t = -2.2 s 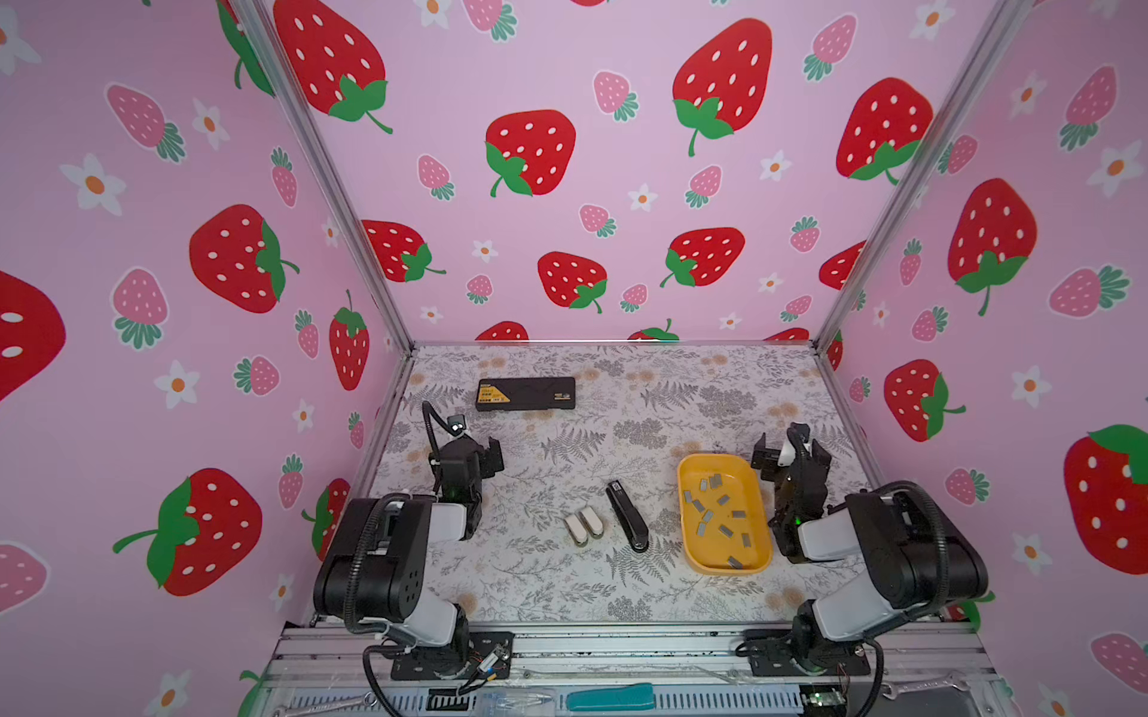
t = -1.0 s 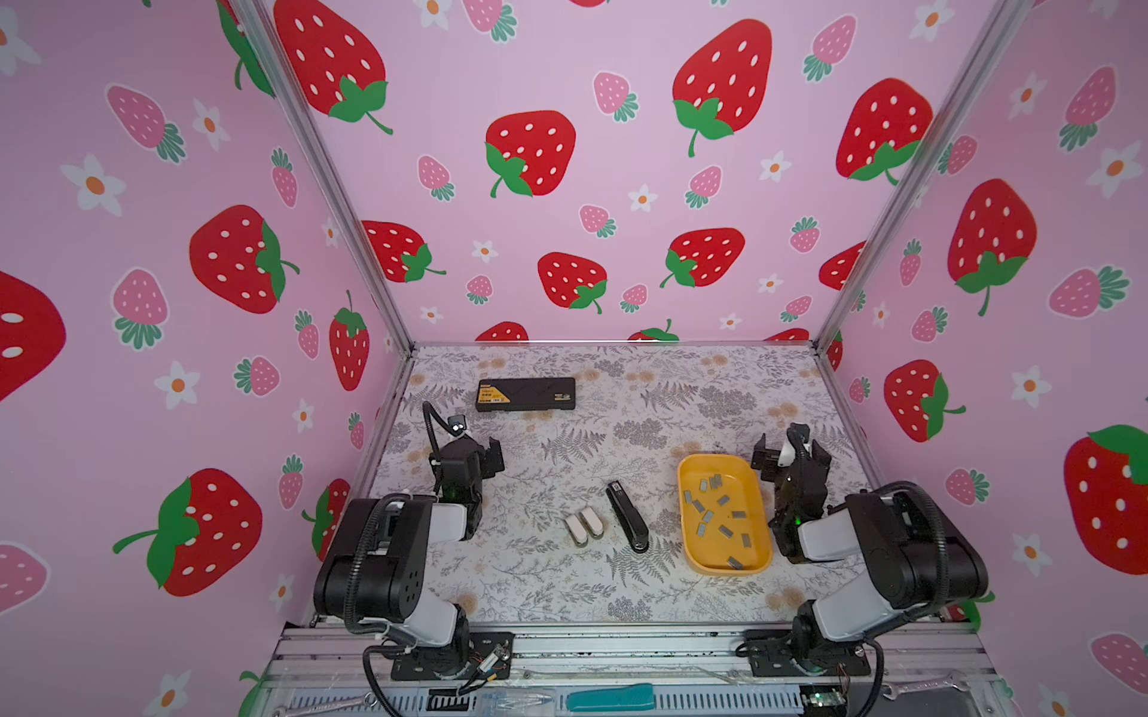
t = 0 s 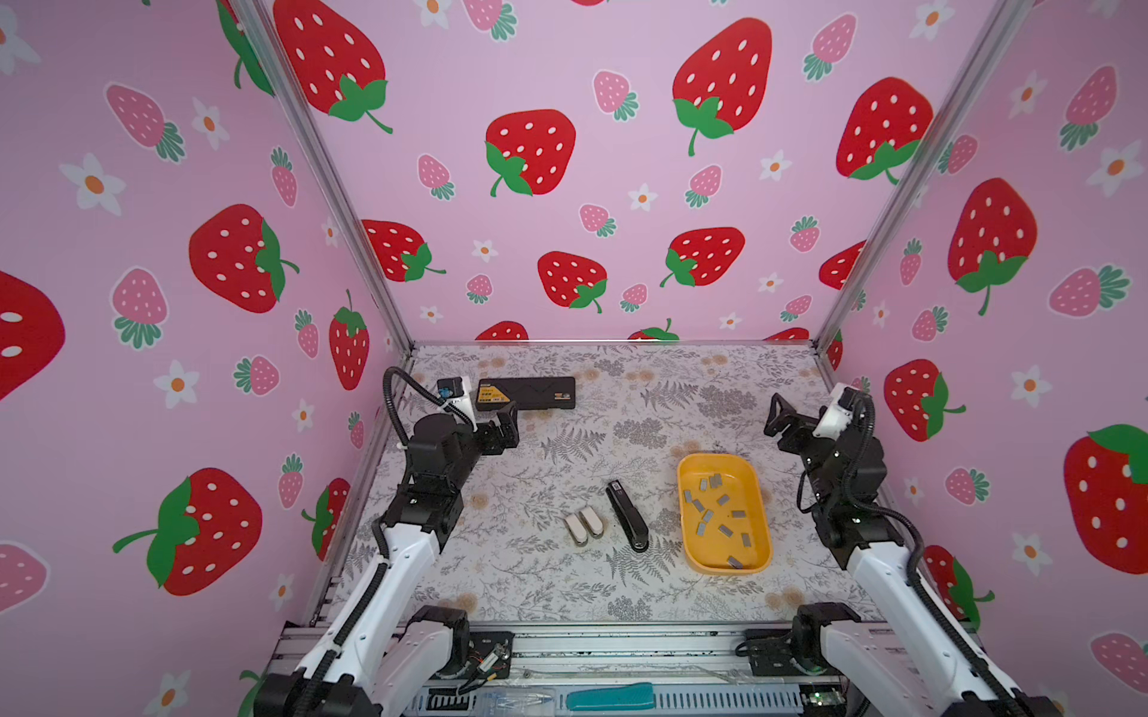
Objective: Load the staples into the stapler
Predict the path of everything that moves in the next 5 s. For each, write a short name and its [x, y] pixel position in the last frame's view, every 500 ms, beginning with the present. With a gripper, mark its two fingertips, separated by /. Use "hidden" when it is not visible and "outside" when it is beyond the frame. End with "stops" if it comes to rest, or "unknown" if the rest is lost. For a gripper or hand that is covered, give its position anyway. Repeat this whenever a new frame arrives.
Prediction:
black stapler: [628, 514] [628, 514] [628, 514] [628, 514] [628, 514] [628, 514] [627, 516] [626, 509] [628, 470] [616, 442] [604, 460]
robot's left gripper: [469, 404]/[514, 404] [523, 400]/[560, 418] [610, 446]/[617, 483] [627, 470]/[618, 503] [645, 504]/[631, 534] [654, 513]/[640, 538] [653, 515]/[642, 533] [651, 516]/[645, 527] [652, 444]/[651, 457] [631, 417]/[635, 431] [615, 437]/[620, 450]
robot's right gripper: [772, 397]/[816, 408] [723, 431]/[767, 428] [741, 430]/[787, 428] [741, 410]/[788, 410] [736, 404]/[784, 401] [734, 405]/[781, 400] [735, 406]/[783, 401] [739, 406]/[787, 400] [748, 404]/[798, 403] [718, 387]/[759, 379] [656, 431]/[686, 418]

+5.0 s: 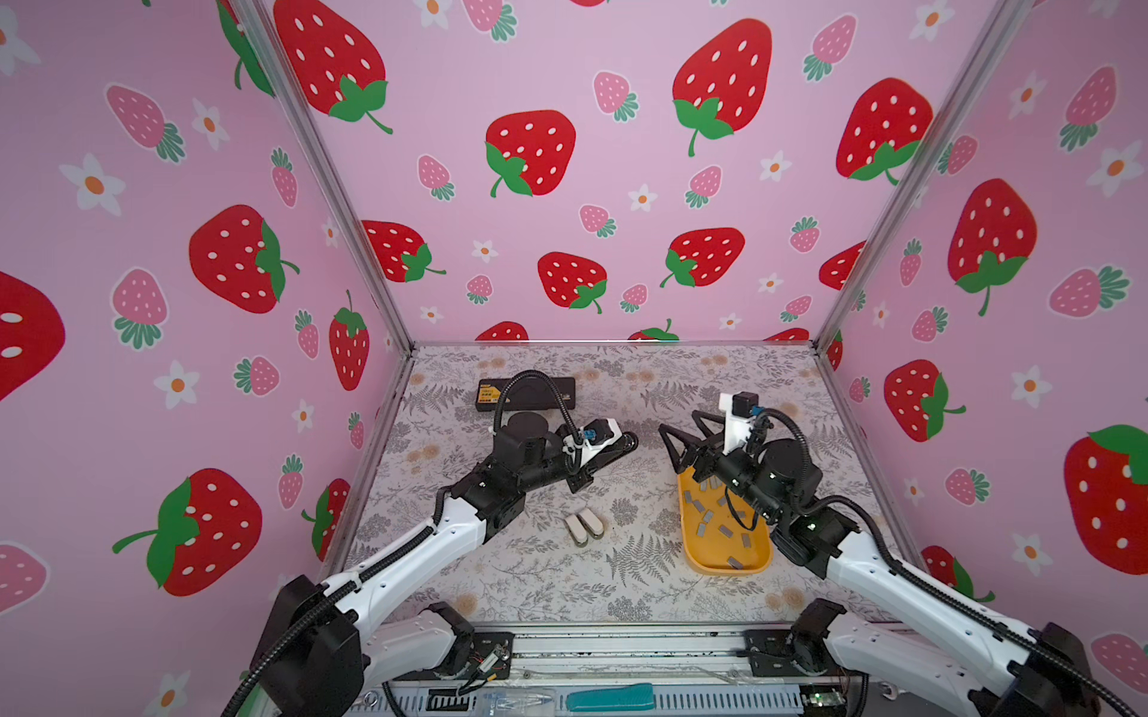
black stapler: [605, 459] [603, 470] [601, 473] [599, 474] [598, 477] [599, 479] [603, 480] [606, 480] [603, 486] [599, 499] [599, 511]
robot's left gripper: [615, 436]/[621, 449] [612, 447]/[618, 460] [615, 450]/[621, 464] [614, 449]/[620, 462] [613, 453]/[619, 467] [609, 454]/[615, 468] [604, 461]/[610, 476] [608, 459]/[614, 474] [614, 464]/[619, 479] [618, 475]/[619, 490] [617, 507]/[615, 523]
robot's right gripper: [659, 428]/[690, 415] [635, 445]/[660, 436] [624, 448]/[649, 438] [626, 445]/[640, 440] [621, 450]/[635, 445] [620, 450]/[622, 449] [645, 447]/[647, 447] [651, 453]/[659, 451] [664, 449]/[679, 445] [659, 489]/[672, 462] [623, 518]/[627, 495]

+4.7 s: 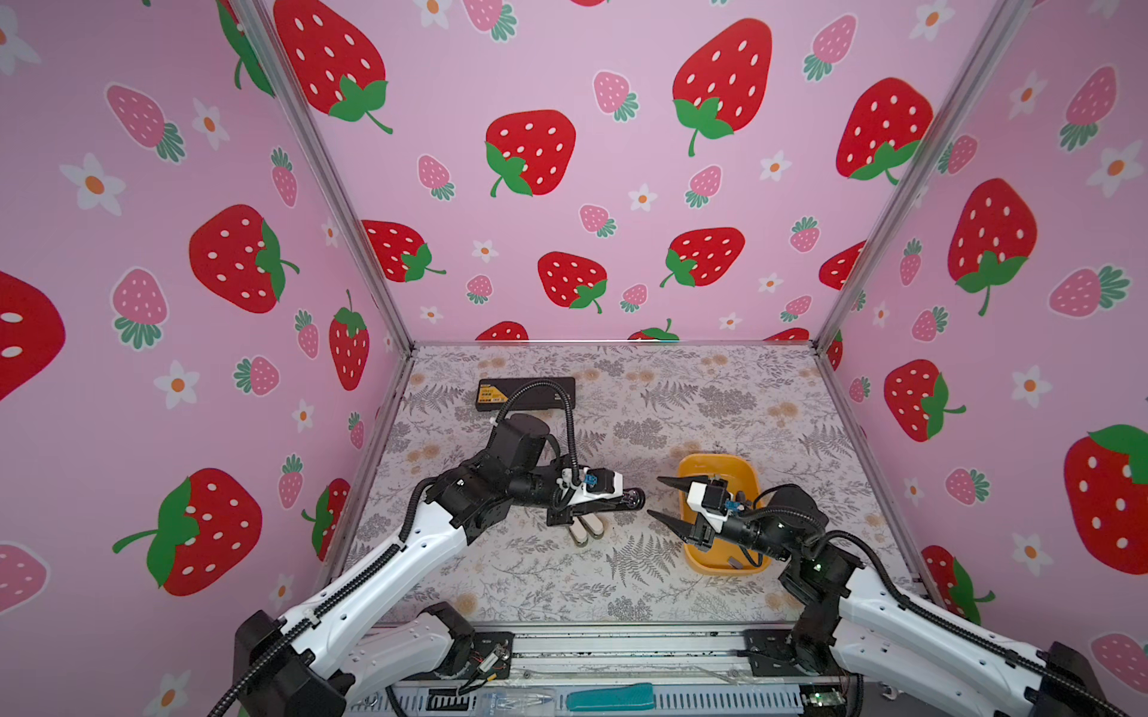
black stapler: [597, 505] [600, 514] [600, 518] [599, 518] [598, 517] [601, 514] [608, 511] [613, 507] [617, 502] [629, 472] [625, 451]
robot's left gripper: [617, 488]/[617, 503] [616, 507]/[614, 523] [615, 507]/[613, 524] [612, 511]/[610, 528] [608, 510]/[606, 528] [603, 499]/[602, 516] [591, 487]/[592, 505] [583, 476]/[585, 495] [576, 465]/[579, 485] [532, 402]/[563, 440] [478, 406]/[528, 423]
robot's right gripper: [647, 511]/[657, 481] [612, 527]/[615, 504] [610, 526]/[613, 508] [610, 527]/[612, 512] [608, 524]/[610, 510] [614, 517]/[615, 508] [628, 520]/[629, 512] [636, 516]/[638, 507] [644, 513]/[646, 505] [655, 490]/[659, 483] [645, 471]/[651, 467]

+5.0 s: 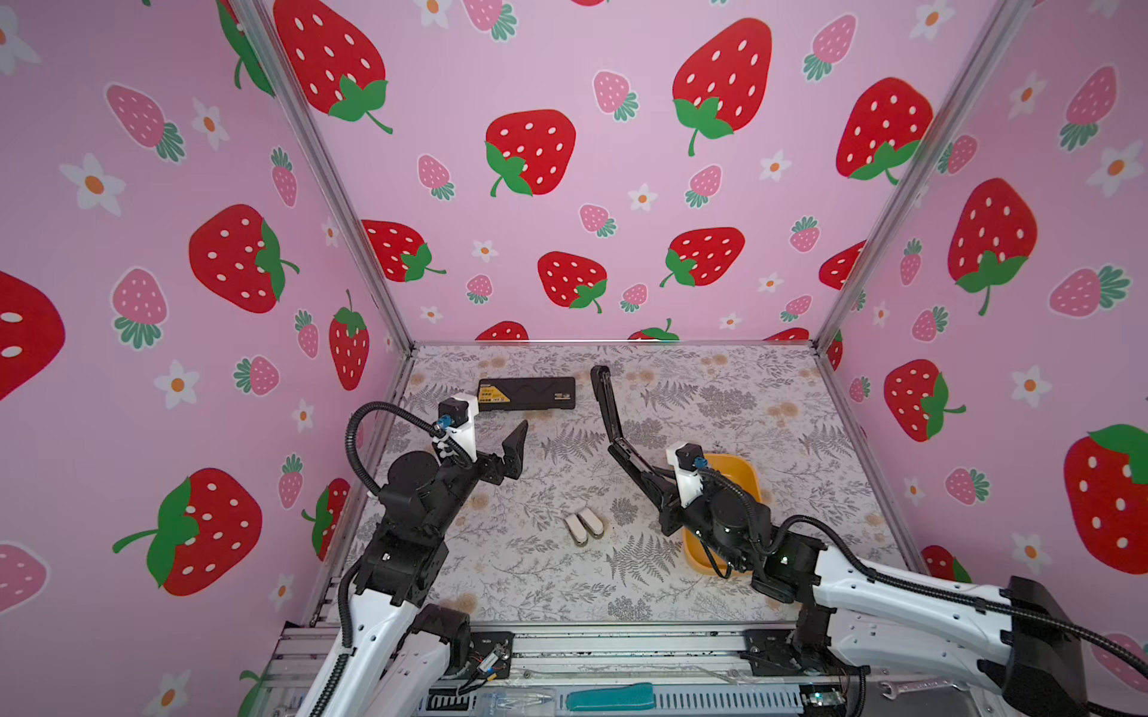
robot's left gripper: [477, 411]/[527, 427] [466, 480]/[509, 473] [461, 483]/[504, 472] [460, 483]/[503, 473] [460, 482]/[503, 472] [461, 483]/[503, 473] [462, 484]/[504, 474] [462, 485]/[504, 474] [464, 486]/[506, 476] [474, 453]/[517, 448] [484, 405]/[525, 409]
robot's right gripper: [643, 473]/[649, 470] [630, 487]/[637, 485] [627, 485]/[634, 483] [626, 488]/[632, 487] [621, 490]/[627, 489] [617, 493]/[631, 491] [611, 467]/[630, 464] [609, 431]/[621, 429] [614, 440]/[625, 438] [657, 417]/[675, 415] [716, 429]/[733, 425]

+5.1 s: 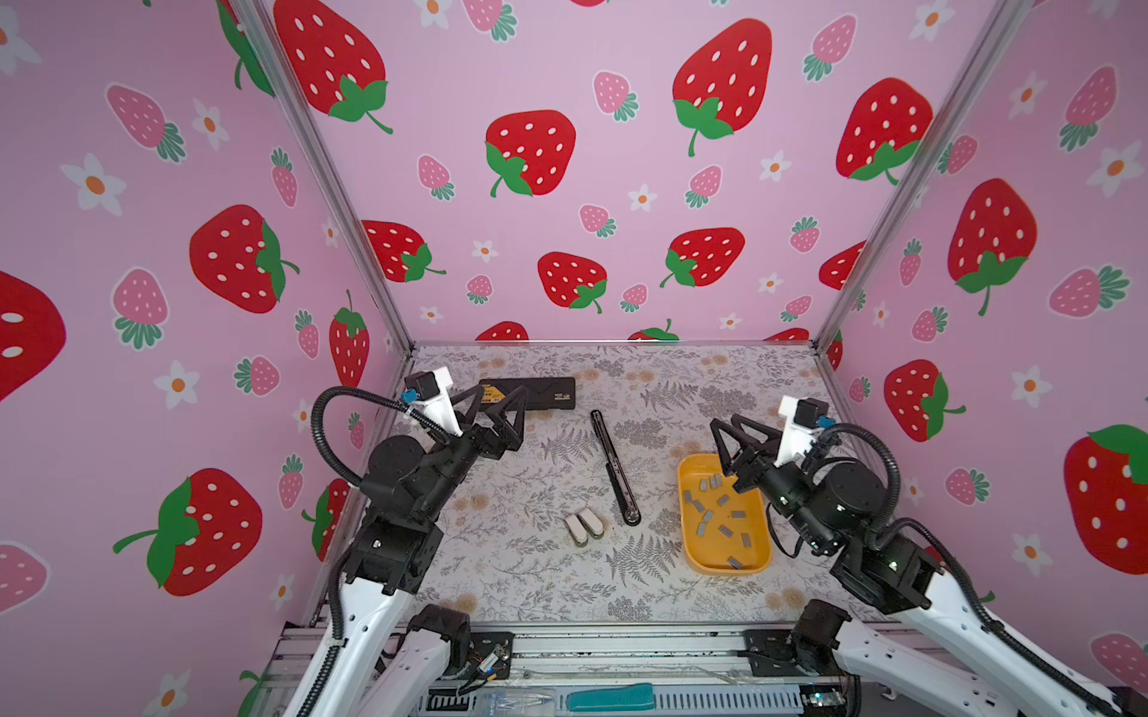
robot's left gripper: [486, 387]/[529, 395] [554, 399]/[575, 438] [608, 482]/[594, 519] [624, 506]/[610, 525] [616, 510]/[601, 527] [611, 509]/[596, 527] [609, 514]/[595, 530] [606, 517]/[596, 528] [606, 516]/[600, 523] [619, 456]/[616, 466] [624, 442]/[622, 454]
robot's right gripper: [709, 421]/[729, 417] [683, 423]/[710, 419] [712, 417]/[738, 419] [715, 423]/[740, 426] [717, 423]/[742, 428] [715, 424]/[740, 428] [712, 426]/[736, 430] [712, 426]/[737, 429] [714, 424]/[739, 428] [714, 422]/[739, 424] [660, 442]/[678, 432]

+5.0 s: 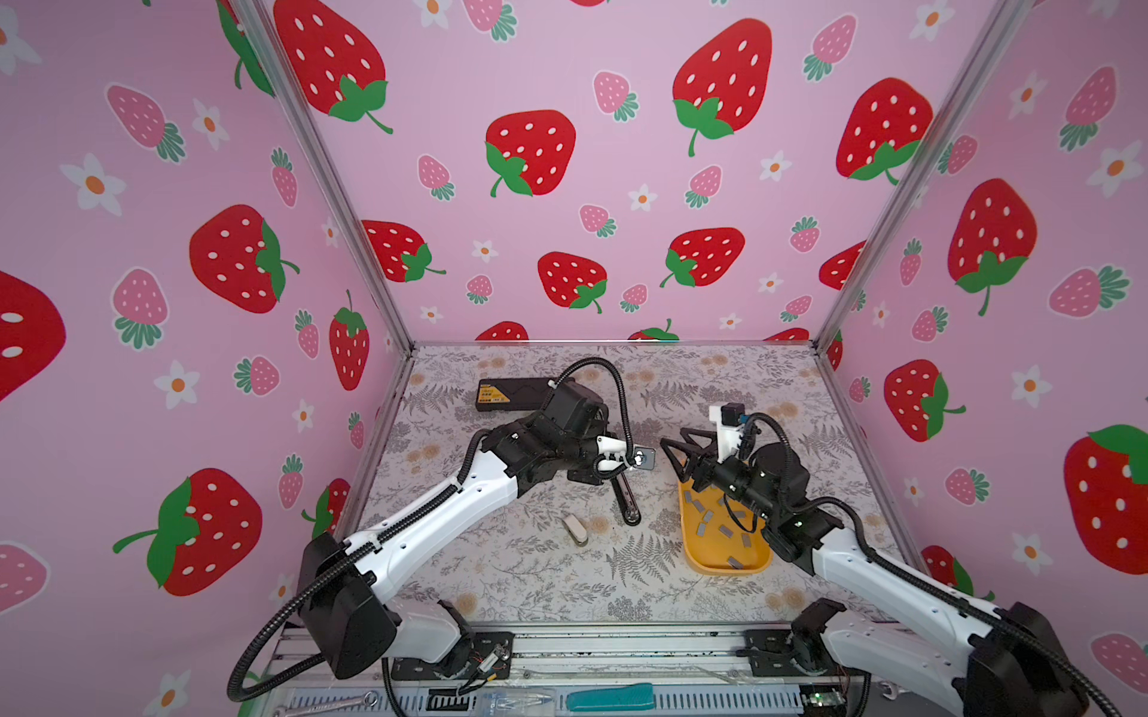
robot's right gripper: [660, 442]/[678, 432] [635, 454]/[650, 442] [633, 449]/[647, 439] [632, 444]/[644, 436] [634, 447]/[647, 441] [651, 442]/[668, 433] [633, 457]/[648, 445] [635, 454]/[646, 446] [639, 450]/[646, 446] stops

